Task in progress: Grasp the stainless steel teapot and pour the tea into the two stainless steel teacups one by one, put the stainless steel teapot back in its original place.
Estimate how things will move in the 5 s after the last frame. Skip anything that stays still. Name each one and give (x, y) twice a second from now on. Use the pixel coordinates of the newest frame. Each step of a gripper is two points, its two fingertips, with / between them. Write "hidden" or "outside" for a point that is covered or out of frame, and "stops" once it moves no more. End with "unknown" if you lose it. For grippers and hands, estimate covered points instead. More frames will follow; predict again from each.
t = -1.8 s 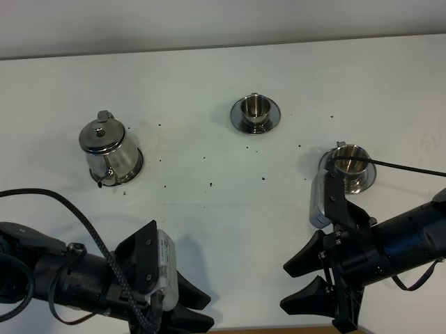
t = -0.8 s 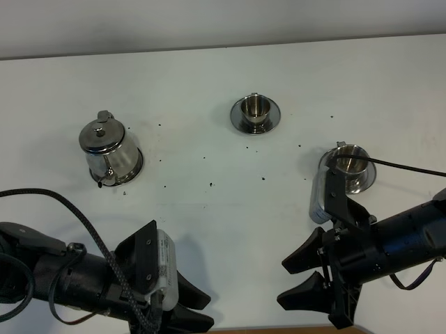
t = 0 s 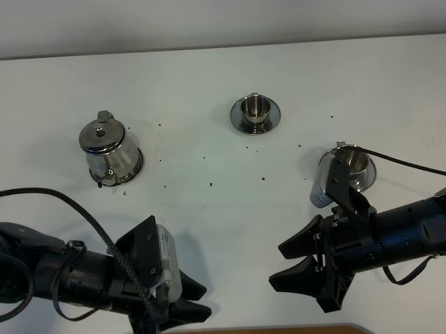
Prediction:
left gripper: (206, 290)/(211, 312) (186, 225)/(195, 235) (172, 167)/(187, 177) (145, 130)/(161, 138) (97, 137)/(105, 144) (93, 128)/(102, 142) (97, 114)/(108, 129) (120, 124)/(119, 151) (141, 108)/(133, 140) (140, 104)/(145, 126) (140, 102)/(157, 113)
right gripper: (279, 248)/(270, 280) (308, 185)/(287, 214) (312, 155)/(287, 181) (336, 146)/(317, 169) (399, 181)/(401, 202) outside outside outside outside outside outside

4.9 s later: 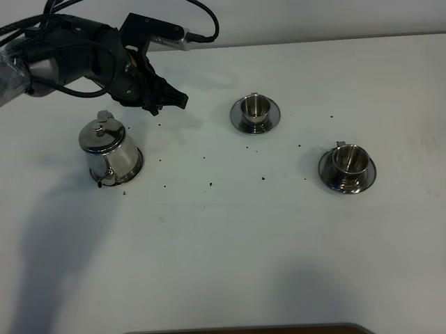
stainless steel teapot: (109, 148) (109, 148) (109, 148) (109, 148) (109, 148) (109, 149) (106, 151) (105, 152) (105, 152) (104, 155) (103, 160)
round steel teapot saucer: (116, 164) (116, 164) (116, 164) (116, 164) (116, 164) (116, 164) (114, 165) (113, 166) (113, 166) (112, 169) (110, 172)
left gripper: (139, 102)/(155, 113) (145, 104)/(163, 112) (148, 107)/(167, 112) (140, 112)/(160, 115) (132, 116)/(153, 118) (117, 123)/(138, 122) (92, 132)/(111, 129) (68, 141)/(86, 135) (65, 141)/(83, 135) (59, 151)/(78, 145) (51, 166)/(73, 162)

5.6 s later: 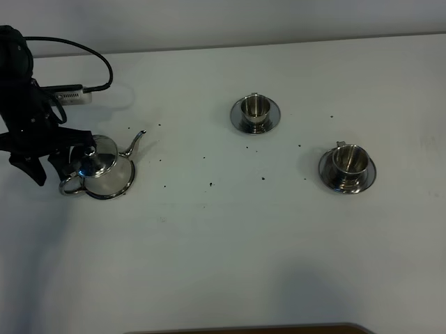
left gripper: (42, 185)/(66, 181) (39, 182)/(63, 179) (31, 166)/(55, 165) (35, 162)/(58, 165) (47, 166)/(68, 175) (57, 168)/(75, 181) (59, 164)/(72, 176) (62, 168)/(75, 180) (65, 171)/(79, 183) (69, 177)/(82, 188) (74, 185)/(83, 193)

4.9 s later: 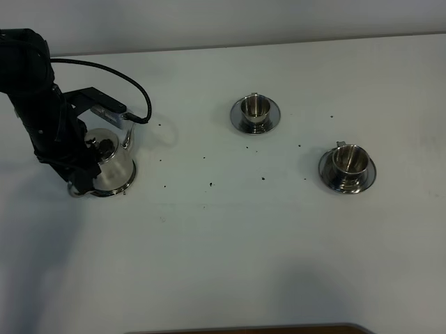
stainless steel teapot: (105, 160) (106, 158) (105, 158) (104, 157) (105, 154) (106, 153) (105, 152) (104, 148) (111, 142) (142, 114) (174, 104)
left gripper: (73, 184)/(84, 193) (75, 186)/(81, 191) (75, 185)/(80, 189) (75, 182)/(80, 187) (75, 180)/(81, 184) (77, 178)/(82, 183) (75, 177)/(80, 182) (74, 175)/(80, 180) (81, 168)/(86, 173) (113, 141)/(118, 145) (145, 129)/(151, 133)

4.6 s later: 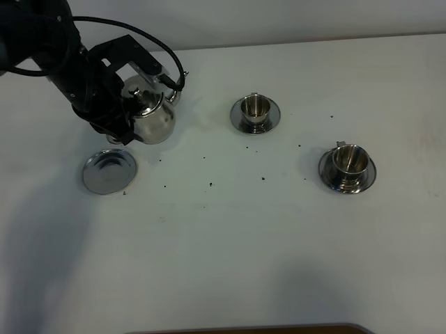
stainless steel teapot: (146, 111) (178, 103) (187, 95) (195, 87) (191, 83) (191, 84) (194, 83) (199, 78) (203, 77) (199, 73) (199, 69)
left gripper: (117, 137)/(123, 141) (149, 128)/(155, 132) (159, 116)/(164, 120) (167, 103)/(171, 108) (162, 94)/(166, 99) (161, 89)/(163, 94) (164, 84)/(165, 90) (168, 77)/(169, 83) (172, 72)/(172, 77) (170, 64)/(169, 70) (172, 58)/(170, 64)

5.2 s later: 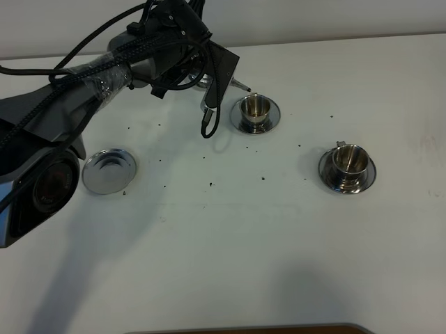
stainless steel teapot: (201, 68) (203, 65) (206, 61) (209, 62) (212, 60) (213, 59) (214, 59) (215, 59) (216, 58) (216, 67) (212, 72)
left gripper: (174, 56)/(172, 62) (178, 50)/(175, 56) (182, 43)/(179, 49) (186, 42)/(183, 48) (191, 38)/(188, 43) (195, 36)/(191, 40) (197, 34)/(193, 38) (198, 33)/(194, 37) (199, 32)/(195, 36) (195, 45)/(191, 49) (185, 60)/(183, 65)

